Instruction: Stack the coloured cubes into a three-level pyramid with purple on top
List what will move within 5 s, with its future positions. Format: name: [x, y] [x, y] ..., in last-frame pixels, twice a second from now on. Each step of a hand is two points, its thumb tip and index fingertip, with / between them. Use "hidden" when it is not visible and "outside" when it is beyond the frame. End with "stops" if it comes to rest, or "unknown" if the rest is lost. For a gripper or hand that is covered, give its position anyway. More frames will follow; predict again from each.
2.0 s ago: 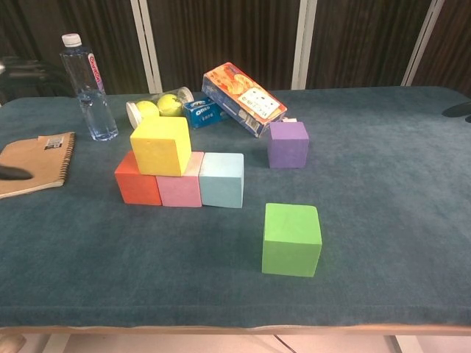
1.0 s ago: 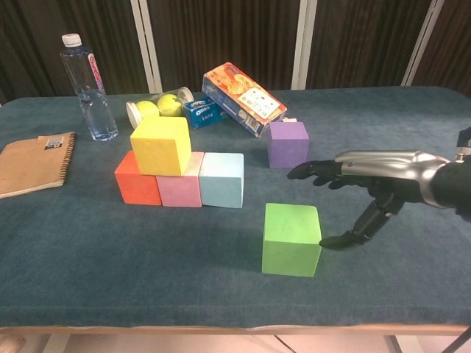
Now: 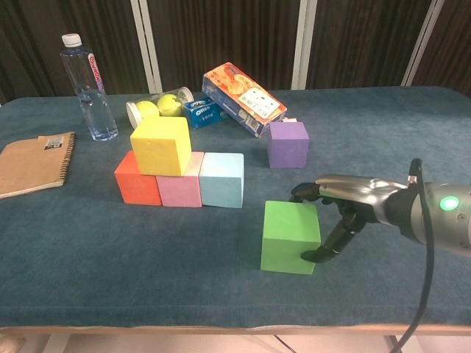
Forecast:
green cube: [290, 237] [311, 181] [284, 133] [250, 121] [228, 135] [215, 141] [206, 144] [201, 145] [197, 145] [197, 144] [201, 143]
right robot hand: [301, 256]/[288, 204] [324, 201]/[311, 147] [294, 147]/[287, 104] [259, 132]/[255, 96] [237, 144]/[233, 110] [223, 150]/[222, 115] [213, 153]/[213, 118] [208, 154]/[208, 119] [204, 153]/[205, 119] [204, 151]/[204, 118] [207, 151]/[206, 117]

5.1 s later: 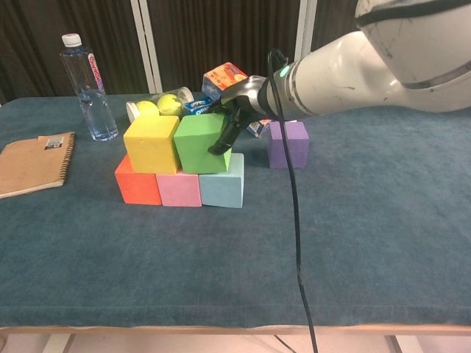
right robot hand: [208, 152]/[206, 117] [209, 148]/[203, 111] [242, 123]/[230, 91] [305, 116]/[280, 116] [272, 138]/[255, 146] [254, 146]/[238, 150] [245, 148]/[229, 146] [239, 152]/[223, 147] [237, 153]/[220, 147] [264, 132]/[255, 117] [299, 112]/[296, 86]

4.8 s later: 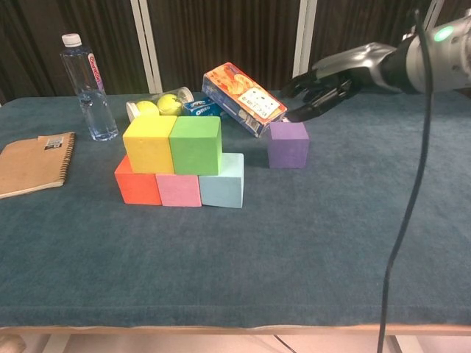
purple cube: [288, 145] [288, 145] [288, 145] [288, 145] [288, 146] [292, 123] [276, 69] [224, 62] [193, 81] [187, 90] [180, 98]
right robot hand: [286, 116]/[280, 95] [320, 105]/[319, 72] [295, 136]/[295, 104] [286, 146]/[289, 118] [289, 148]/[291, 124] [299, 126]/[296, 98] [283, 72]/[286, 42] [228, 64]/[240, 33] [194, 82]/[210, 51] [188, 90]/[204, 59] [180, 98]/[196, 67]

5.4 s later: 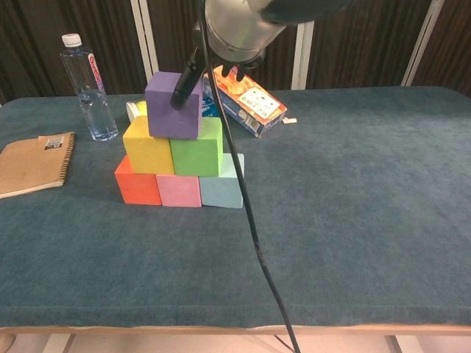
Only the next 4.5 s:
right robot hand: [174, 105]/[190, 74] [173, 111]/[189, 78] [174, 107]/[191, 76] [173, 101]/[189, 71] [170, 100]/[188, 70] [169, 104]/[187, 73] [168, 107]/[185, 73] [192, 102]/[203, 55] [293, 79]/[280, 10] outside

